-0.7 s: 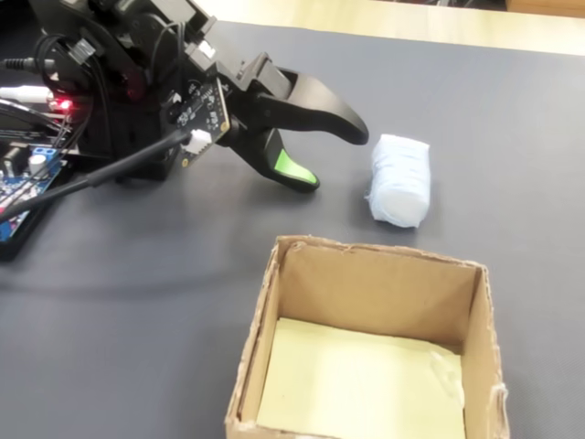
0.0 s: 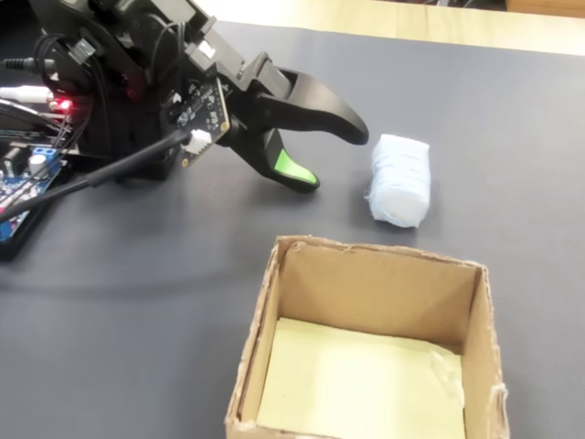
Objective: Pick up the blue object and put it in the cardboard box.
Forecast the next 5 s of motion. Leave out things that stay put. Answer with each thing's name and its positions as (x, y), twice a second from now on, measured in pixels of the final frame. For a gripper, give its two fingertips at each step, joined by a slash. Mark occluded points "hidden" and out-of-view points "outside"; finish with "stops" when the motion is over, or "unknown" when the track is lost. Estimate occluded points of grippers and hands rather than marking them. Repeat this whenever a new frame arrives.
light blue cylindrical roll: (400, 180) (400, 180) (400, 180) (400, 180) (400, 180) (388, 179) (394, 178) (399, 141) (409, 119) (409, 173) (404, 268)
black robot gripper: (316, 186)/(365, 139) (316, 186)/(365, 139) (316, 186)/(365, 139) (321, 176)/(379, 140) (339, 155)/(409, 132) (354, 184)/(428, 174) (373, 190)/(437, 185) (380, 162)/(439, 140) (385, 138)/(443, 116) (384, 185)/(436, 169) (386, 234)/(430, 217)

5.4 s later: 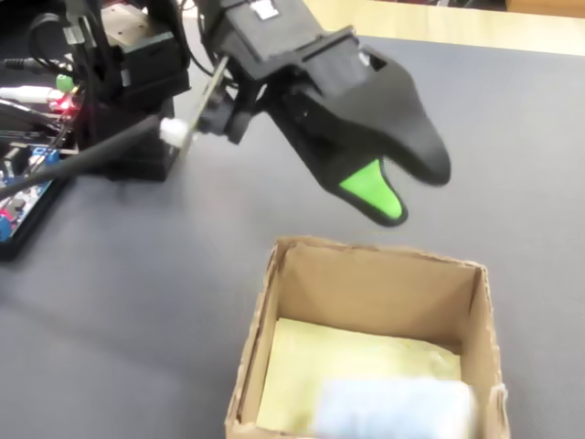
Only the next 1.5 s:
black robot gripper: (399, 220)/(443, 180) (380, 156)/(426, 99) (345, 171)/(392, 121) (317, 182)/(365, 139)

